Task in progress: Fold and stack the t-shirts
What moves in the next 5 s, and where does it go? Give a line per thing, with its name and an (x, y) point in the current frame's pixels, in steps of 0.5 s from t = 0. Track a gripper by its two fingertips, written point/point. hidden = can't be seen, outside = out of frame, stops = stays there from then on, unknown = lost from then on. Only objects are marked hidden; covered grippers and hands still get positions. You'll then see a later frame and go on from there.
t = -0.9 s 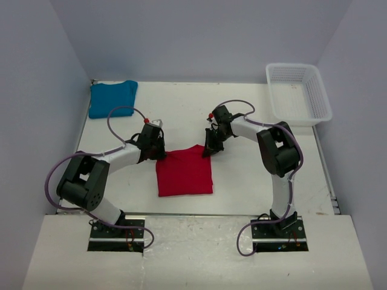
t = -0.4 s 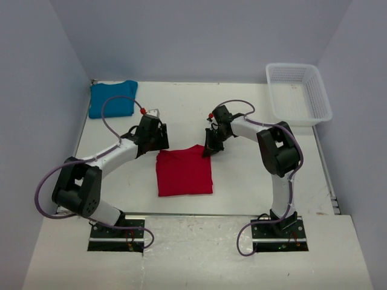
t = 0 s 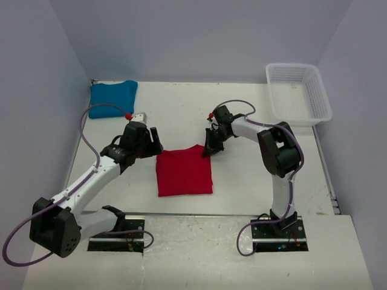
red t-shirt: (184, 172) (184, 172) (184, 172) (186, 171) (189, 170) (183, 155) (171, 133) (166, 112) (153, 97) (139, 90) (132, 88)
robot's left gripper: (148, 150)/(162, 148) (152, 171)/(166, 168) (154, 180)/(169, 177) (164, 177)/(175, 173) (171, 175)/(172, 174) (166, 160)/(166, 160) (155, 131)/(155, 131) (149, 103)/(149, 103) (138, 87)/(138, 88) (129, 84)/(129, 84) (125, 80)/(125, 80)
robot's right gripper: (203, 157)/(203, 157) (203, 158)/(203, 158) (203, 157)/(203, 157) (203, 157)/(203, 157) (203, 158)/(203, 158) (205, 153)/(205, 153) (210, 166)/(210, 166) (211, 168)/(211, 168) stops

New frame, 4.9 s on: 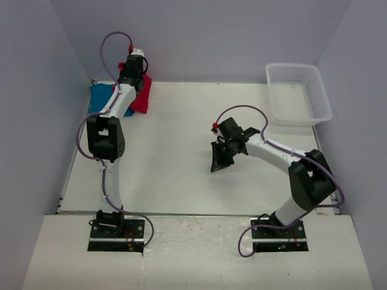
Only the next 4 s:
red t-shirt: (132, 88) (129, 88) (125, 83) (120, 89) (116, 93) (114, 94) (111, 95) stops
robot's left gripper: (125, 81)/(125, 81) (123, 79)/(123, 79) (118, 74)/(118, 74) (110, 77)/(110, 77) (105, 89)/(105, 89) (88, 92)/(96, 92) (105, 71)/(116, 70) (124, 93)/(138, 91) (130, 110)/(150, 104)
robot's right gripper: (211, 171)/(211, 171) (211, 172)/(211, 172) (211, 172)/(211, 172) (211, 172)/(211, 172) (212, 174)/(212, 174) (212, 175)/(212, 175) (212, 175)/(212, 175) (214, 167)/(217, 167) (207, 157)/(221, 155)

